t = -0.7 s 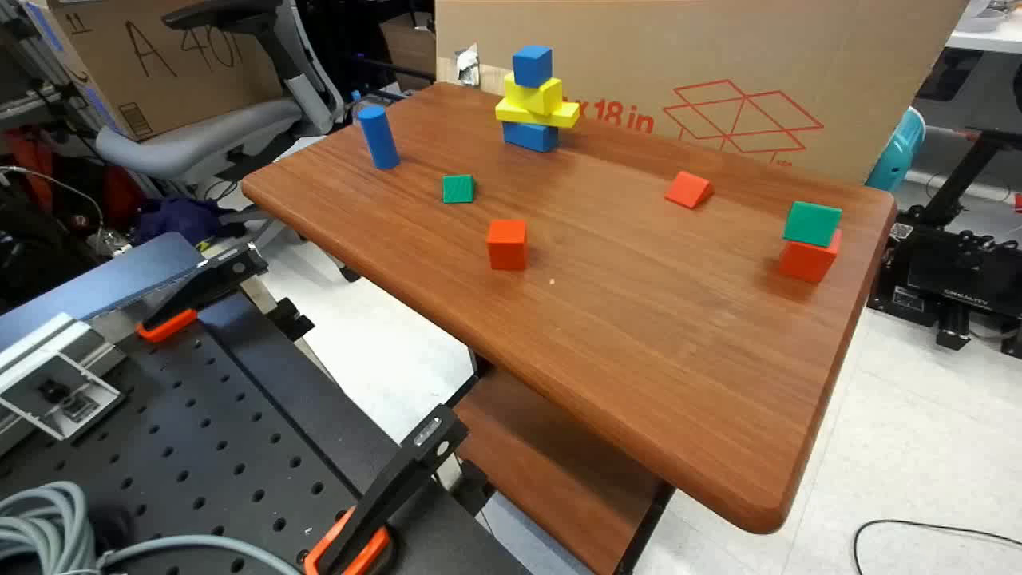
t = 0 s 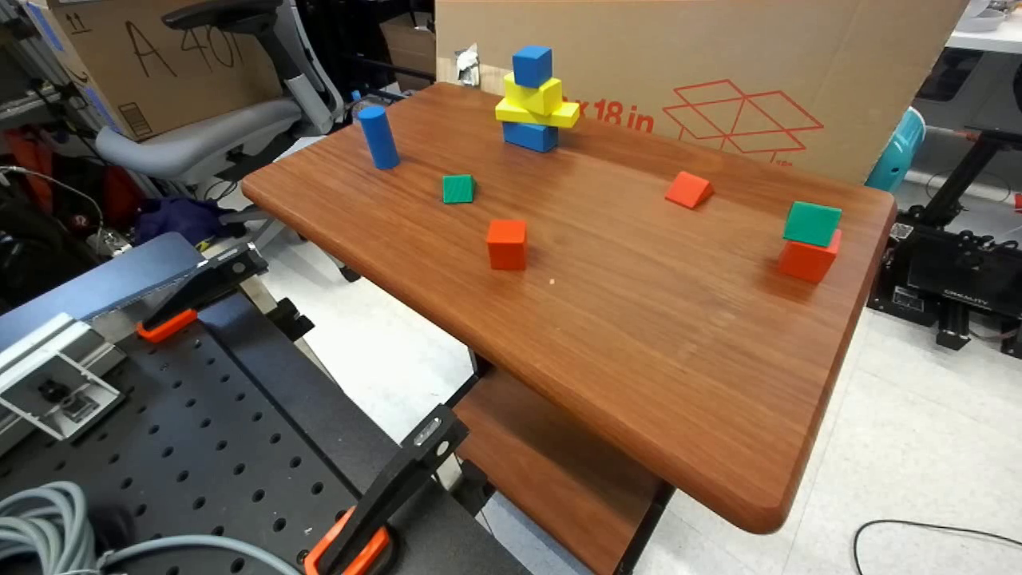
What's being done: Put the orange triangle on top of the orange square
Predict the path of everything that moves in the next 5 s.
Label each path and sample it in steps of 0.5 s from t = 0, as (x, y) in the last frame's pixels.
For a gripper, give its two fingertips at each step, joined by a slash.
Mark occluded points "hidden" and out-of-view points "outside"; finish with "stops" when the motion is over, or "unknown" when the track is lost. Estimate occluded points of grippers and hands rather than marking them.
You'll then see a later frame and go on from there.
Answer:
orange triangular block: (688, 190) (688, 190) (688, 190) (688, 190) (688, 190) (688, 190) (688, 190) (685, 189) (680, 187) (630, 192) (569, 203)
gripper: outside outside outside outside (862, 50)/(721, 20) (773, 145)/(676, 108) (734, 196)/(654, 163) (700, 199)/(669, 187) (697, 197)/(665, 187) (666, 191)/(627, 188) (583, 204)/(545, 205)

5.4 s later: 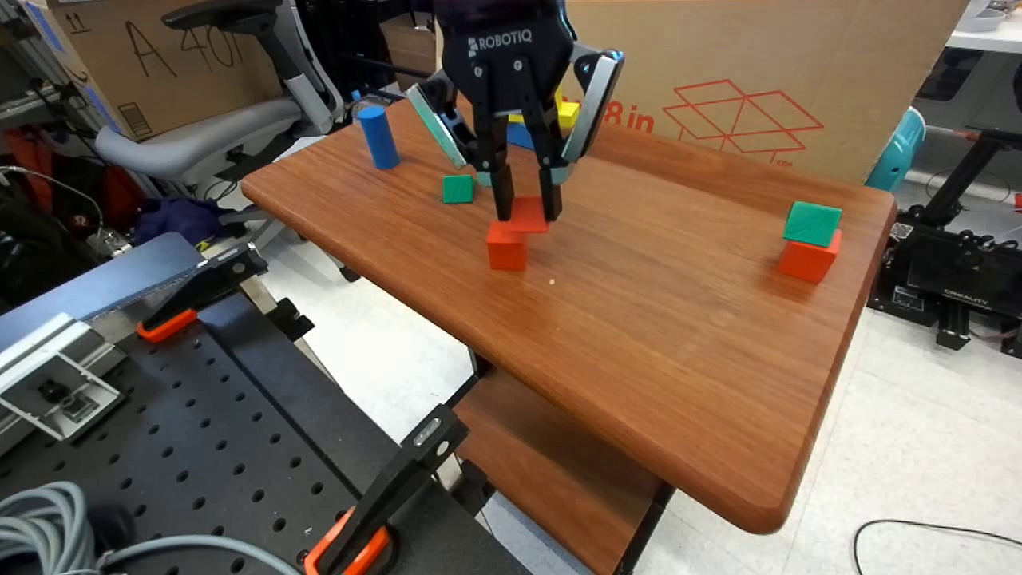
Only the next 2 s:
orange triangular block: (529, 216) (526, 219) (508, 214) (504, 216) (507, 224)
gripper: (552, 217)/(513, 218) (550, 219)/(511, 221) (526, 215)/(489, 216) (526, 219)/(488, 219) (544, 217)/(467, 216)

